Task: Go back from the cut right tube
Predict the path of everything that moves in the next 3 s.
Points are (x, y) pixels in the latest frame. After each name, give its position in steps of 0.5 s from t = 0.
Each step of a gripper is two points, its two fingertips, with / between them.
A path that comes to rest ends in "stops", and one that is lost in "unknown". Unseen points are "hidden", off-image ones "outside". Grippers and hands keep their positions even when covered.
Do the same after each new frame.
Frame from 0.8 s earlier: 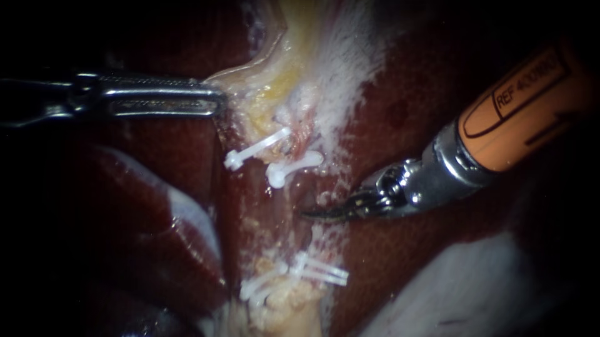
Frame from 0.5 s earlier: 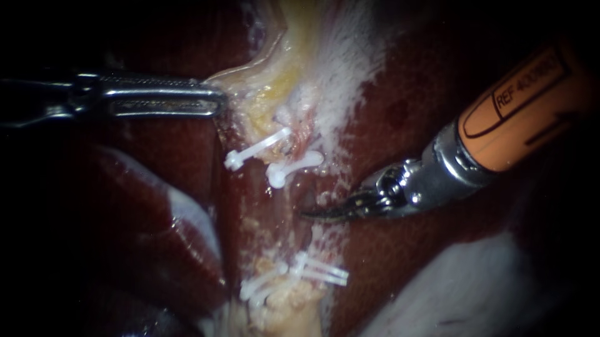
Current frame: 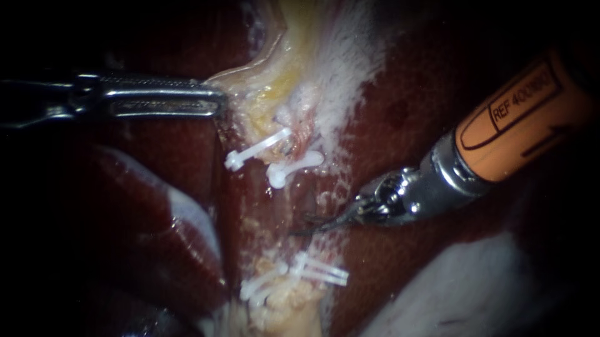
gallbladder neck with white clips: (274, 86) (274, 86) (274, 87) (274, 88) (276, 91) (280, 93) (284, 96)
left gripper (forceps): (225, 95)/(223, 110) (225, 95)/(223, 110) (225, 97)/(223, 112) (224, 98)/(222, 113) (233, 108)/(231, 123) (248, 125)/(246, 138) (263, 142)/(261, 154)
right gripper (scissors): (304, 219)/(289, 234) (308, 212)/(293, 235) (333, 194)/(331, 228) (357, 176)/(368, 222) (369, 168)/(385, 218) (373, 166)/(390, 217) (377, 164)/(394, 215)

